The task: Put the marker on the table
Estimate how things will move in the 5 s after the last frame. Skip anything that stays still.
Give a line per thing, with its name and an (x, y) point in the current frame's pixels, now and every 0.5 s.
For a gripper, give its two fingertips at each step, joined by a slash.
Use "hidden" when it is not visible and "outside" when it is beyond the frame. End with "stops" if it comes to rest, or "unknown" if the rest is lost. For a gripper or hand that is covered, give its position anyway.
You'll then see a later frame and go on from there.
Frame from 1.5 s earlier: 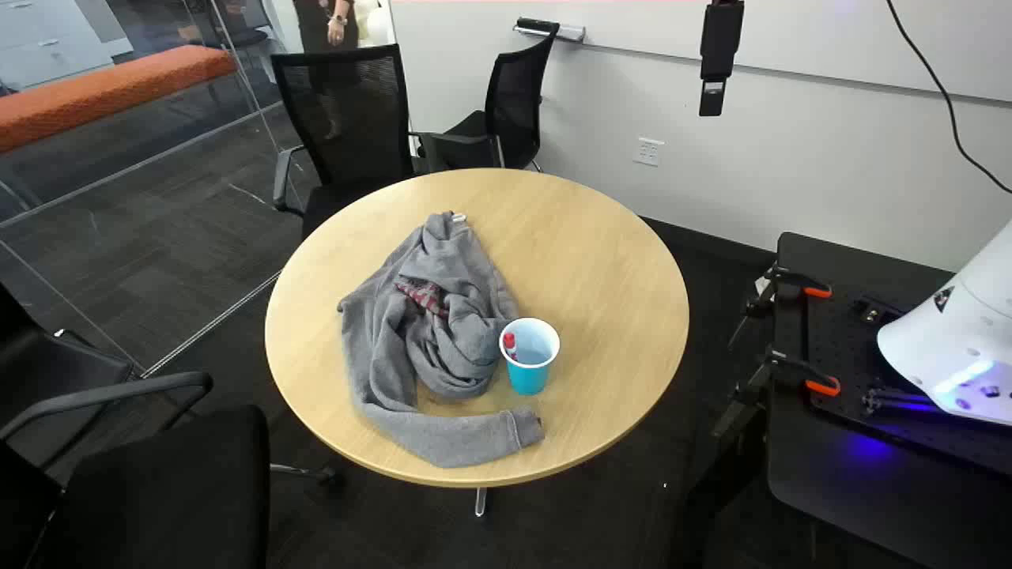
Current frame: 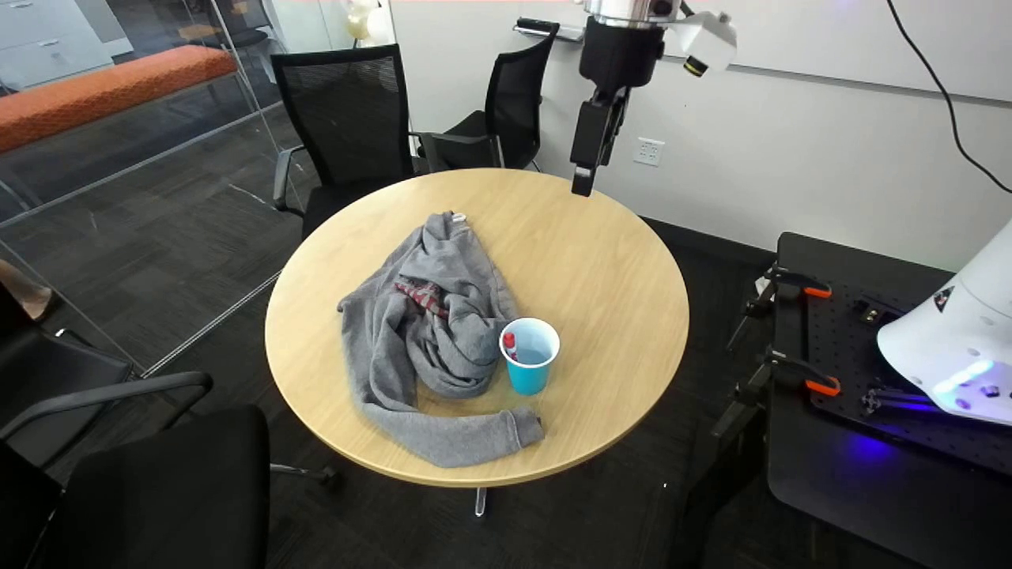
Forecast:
gripper: (597, 162)/(580, 191) (557, 207)/(538, 238) (531, 248)/(511, 282) (528, 260)/(509, 296) (528, 272)/(510, 309) (532, 292)/(511, 327) (537, 308)/(520, 338) (536, 325)/(527, 343) (534, 326)/(525, 344) (524, 328)/(514, 345) (512, 334)/(504, 348)

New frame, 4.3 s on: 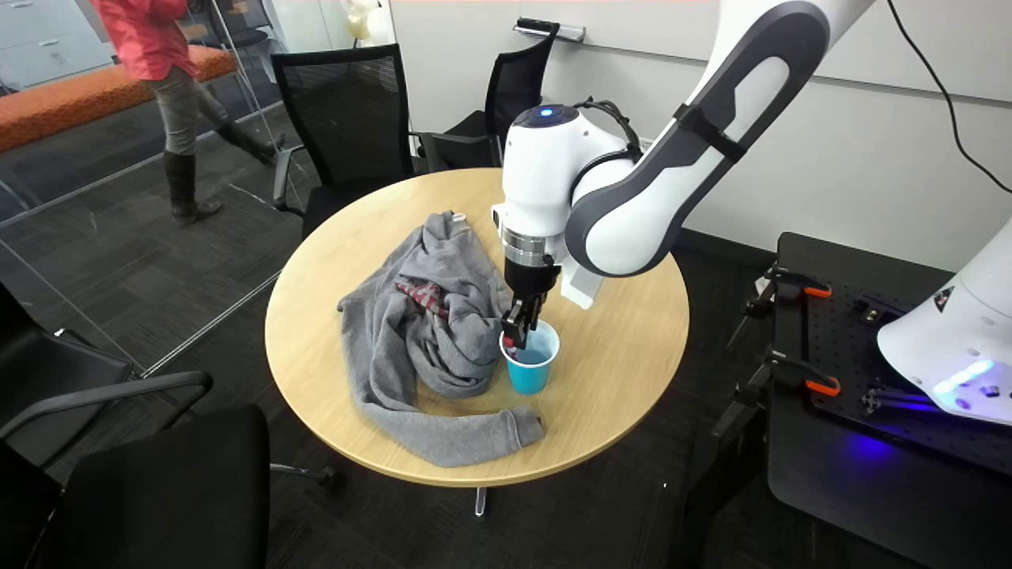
red and white marker: (516, 360) (514, 362) (513, 364) (515, 360) (531, 334) (547, 308) (561, 284) (573, 263) (571, 273) (564, 293) (555, 309)
gripper: (528, 327)/(518, 345) (516, 331)/(507, 348) (507, 339)/(502, 346) (513, 343)/(508, 350) (531, 325)/(526, 332) (546, 291)/(541, 298) (568, 250)/(561, 255) (581, 235)/(574, 238) (577, 242)/(570, 244) (564, 272)/(557, 274) (553, 287)/(546, 289)

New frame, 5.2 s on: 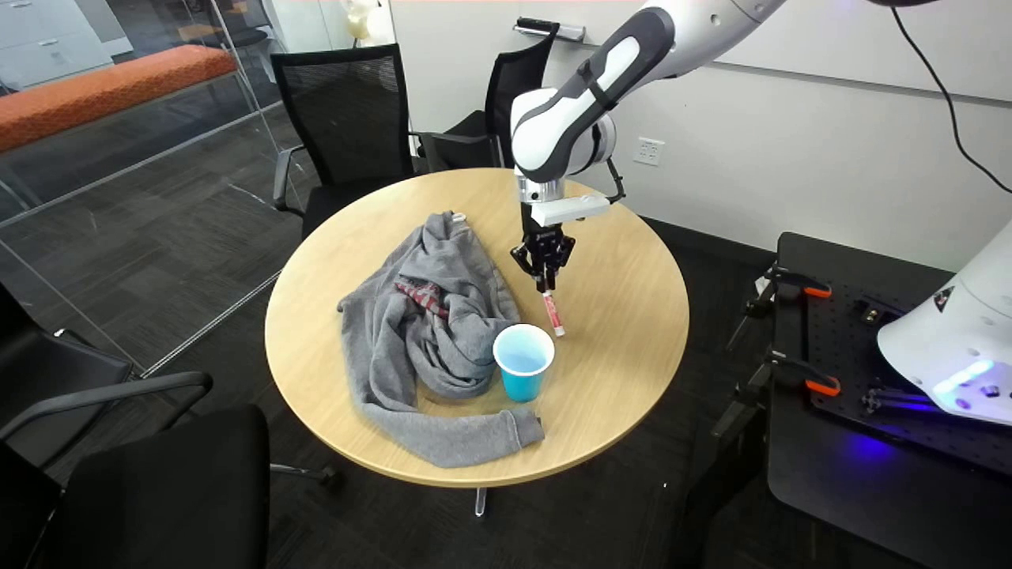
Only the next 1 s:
gripper: (550, 288)/(542, 290) (550, 285)/(523, 292) (549, 280)/(510, 291)

